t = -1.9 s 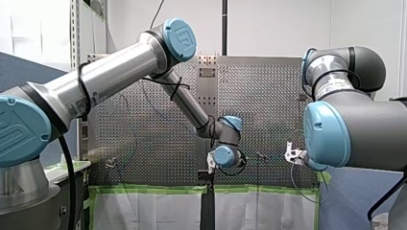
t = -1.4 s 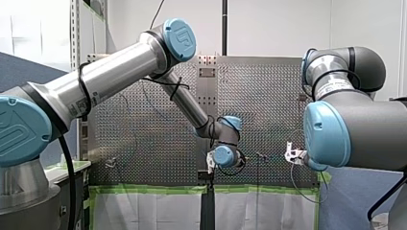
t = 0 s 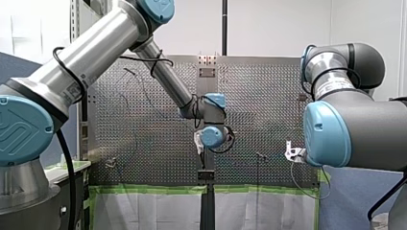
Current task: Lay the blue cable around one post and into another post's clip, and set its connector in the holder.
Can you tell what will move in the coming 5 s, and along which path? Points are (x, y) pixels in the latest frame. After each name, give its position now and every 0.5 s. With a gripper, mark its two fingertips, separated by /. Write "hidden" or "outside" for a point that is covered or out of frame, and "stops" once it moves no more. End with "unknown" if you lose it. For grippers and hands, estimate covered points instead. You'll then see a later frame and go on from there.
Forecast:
left gripper: (201, 141)/(207, 140) (195, 132)/(200, 130) (182, 122)/(188, 121) (169, 116)/(176, 114) (162, 117)/(169, 116) (156, 128)/(163, 128) (147, 143)/(154, 143) (136, 152)/(143, 152) (126, 159)/(133, 160) stops
right gripper: (286, 153)/(287, 156) (285, 152)/(286, 156) (283, 152)/(283, 156) (280, 153)/(281, 156) (280, 153)/(280, 156) (278, 154)/(279, 157) (279, 151)/(280, 154) (278, 141)/(278, 144) (276, 129)/(277, 133) (276, 120)/(277, 124) (278, 125)/(278, 128)

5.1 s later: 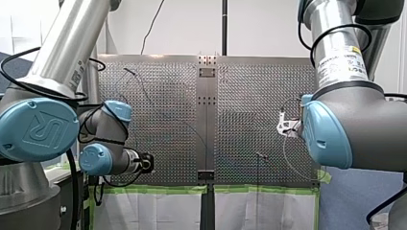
right gripper: (278, 126)/(279, 130) (283, 115)/(284, 118) (286, 101)/(287, 104) (290, 97)/(291, 100) (293, 97)/(294, 100) (297, 96)/(298, 99) (297, 96)/(297, 99) (294, 95)/(294, 98) stops

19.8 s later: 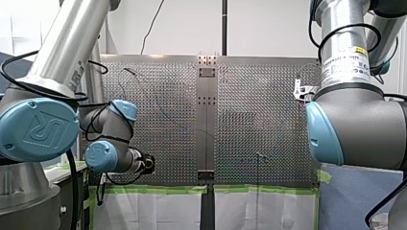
right gripper: (295, 93)/(296, 97) (295, 93)/(295, 96) (294, 93)/(295, 96) (294, 93)/(294, 96) (291, 96)/(291, 99) (286, 99)/(287, 103) (284, 95)/(285, 98) (289, 91)/(289, 95) (295, 91)/(296, 95) stops

